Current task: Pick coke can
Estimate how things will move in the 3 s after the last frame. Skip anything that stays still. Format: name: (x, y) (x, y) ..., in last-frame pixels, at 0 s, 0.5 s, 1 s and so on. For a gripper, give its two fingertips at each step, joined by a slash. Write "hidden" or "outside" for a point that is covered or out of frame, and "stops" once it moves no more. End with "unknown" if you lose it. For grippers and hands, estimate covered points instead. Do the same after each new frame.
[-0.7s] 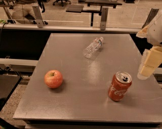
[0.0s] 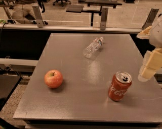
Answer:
red coke can: (120, 86) (120, 86) (120, 86) (119, 86) (118, 83) (118, 69) (118, 55)
robot gripper: (137, 37)/(141, 80) (130, 46)/(135, 91) (123, 55)/(127, 96) (117, 63)/(120, 95) (114, 70)/(116, 89) (115, 55)/(117, 74) (116, 39)/(117, 59)

